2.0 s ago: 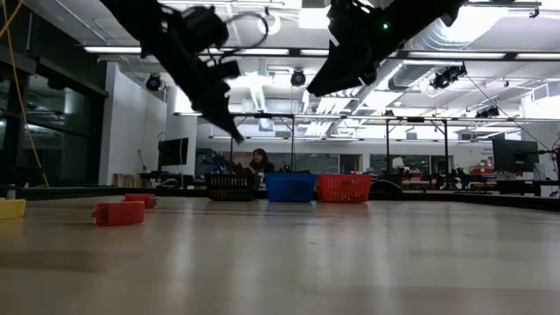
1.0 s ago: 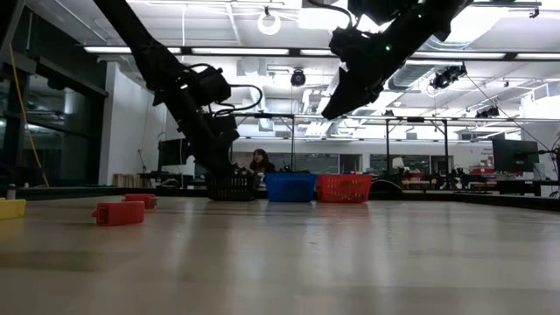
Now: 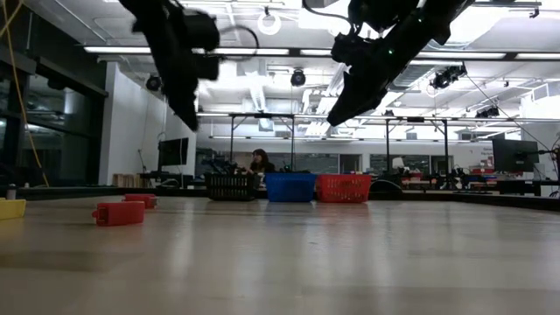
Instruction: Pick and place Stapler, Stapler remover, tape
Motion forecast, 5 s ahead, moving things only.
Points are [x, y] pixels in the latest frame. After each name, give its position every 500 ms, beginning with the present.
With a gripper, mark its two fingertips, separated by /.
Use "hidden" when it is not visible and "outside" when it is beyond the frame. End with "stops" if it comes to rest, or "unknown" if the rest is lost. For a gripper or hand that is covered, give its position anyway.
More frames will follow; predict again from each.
robot's left gripper: [196, 131]/[196, 128] [142, 87]/[139, 82] [89, 58]/[71, 43] [27, 74]/outside outside outside outside outside outside outside [72, 132]/[67, 131]

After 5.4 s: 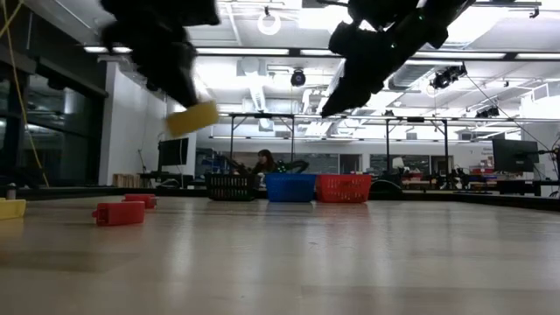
yellowish tape roll: [193, 119] [239, 98] [276, 80] [276, 77] [276, 73] [277, 73] [277, 74] [279, 82] [294, 95] [297, 129] [289, 157]
robot's left gripper: [200, 113]/[200, 113] [267, 87]/[268, 87] [266, 74]/[267, 75] [268, 70]/[269, 70] [268, 67]/[269, 68] [269, 66]/[270, 66] [269, 66]/[270, 67] [268, 66]/[272, 68] [261, 55]/[269, 61] [220, 49]/[223, 56] [204, 50]/[206, 57]
robot's right gripper: [325, 112]/[323, 117] [310, 76]/[306, 86] [299, 53]/[302, 68] [292, 52]/[300, 68] [284, 55]/[293, 73] [277, 59]/[287, 77] [280, 65]/[286, 75] [282, 69]/[285, 75] [296, 87]/[299, 90] [305, 129]/[305, 127] [285, 140]/[291, 142]

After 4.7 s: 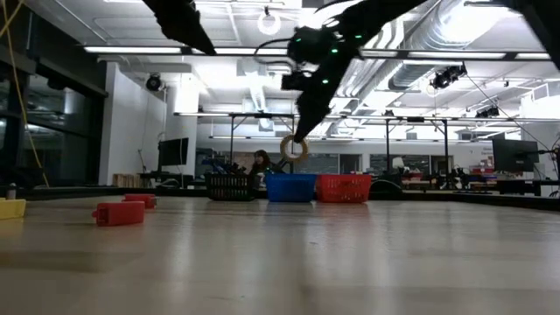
yellowish tape roll: [294, 149] [285, 163] [285, 163] [283, 172] [282, 181] hidden hidden hidden hidden hidden hidden
robot's left gripper: [212, 46]/[214, 53] [202, 52]/[204, 59] [202, 52]/[204, 59] [202, 51]/[204, 58] [200, 51]/[202, 58] [200, 51]/[202, 58] [201, 51]/[202, 58] [191, 71]/[189, 76] [164, 123]/[156, 127] [163, 133]/[157, 137] [166, 132]/[160, 136]
robot's right gripper: [298, 140]/[298, 139] [281, 149]/[288, 152] [281, 150]/[288, 152] [276, 160]/[285, 162] [277, 177]/[285, 179] [273, 174]/[291, 178] [281, 154]/[298, 157] [303, 120]/[314, 120] [310, 116]/[316, 117] [294, 100]/[298, 105] [275, 94]/[280, 101]

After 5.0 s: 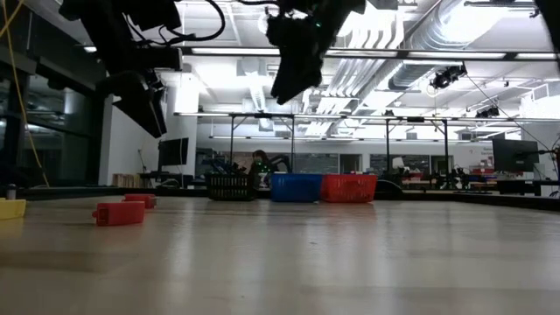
robot's left gripper: [166, 132]/[160, 136] [168, 131]/[163, 135] [167, 132]/[162, 135] [168, 132]/[162, 135] [169, 131]/[161, 136] [169, 131]/[161, 136] [169, 132]/[160, 135] [162, 135]/[151, 134] [152, 161]/[136, 161] [148, 188]/[132, 191] [151, 203]/[137, 209]
robot's right gripper: [275, 94]/[280, 101] [317, 78]/[320, 94] [379, 79]/[382, 102] [407, 64]/[400, 89] [421, 51]/[409, 74] [440, 58]/[426, 79] [444, 68]/[430, 85] [440, 73]/[427, 88] stops

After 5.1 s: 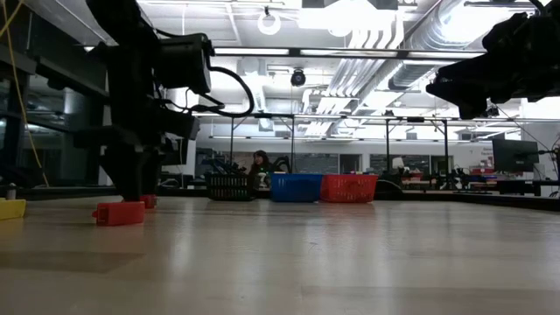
small red stapler: [139, 201] [155, 196] [171, 190] [206, 175] [228, 168] [230, 178] [230, 186] hidden hidden hidden hidden
robot's left gripper: [151, 205]/[137, 211] [148, 207]/[138, 212] [179, 194]/[176, 195] [232, 159]/[233, 161] [234, 168]/[238, 167] [232, 171]/[238, 170] [227, 175]/[237, 173] [230, 156]/[233, 155] [162, 134]/[156, 131] [112, 111]/[102, 107] [77, 91]/[37, 85]

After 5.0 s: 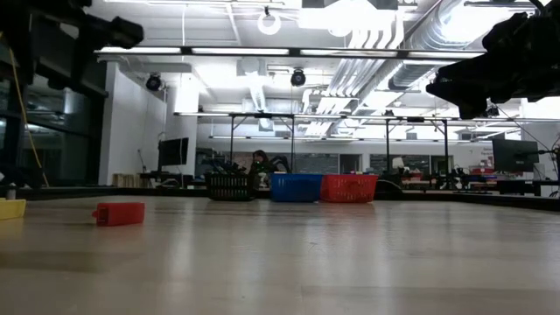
small yellow stapler: [10, 208] [10, 208] [10, 208] [10, 208] [8, 208] [22, 202] [74, 189] [143, 175] [213, 161] [238, 162] [234, 174]
robot's left gripper: [77, 91]/[37, 85] [39, 133]/outside [44, 192]/outside [40, 221]/outside [25, 223]/outside [6, 223]/outside [148, 179]/[136, 182] [236, 153]/[236, 155] [241, 150]/[243, 151] [232, 172]/[234, 173] [230, 178]/[232, 179]

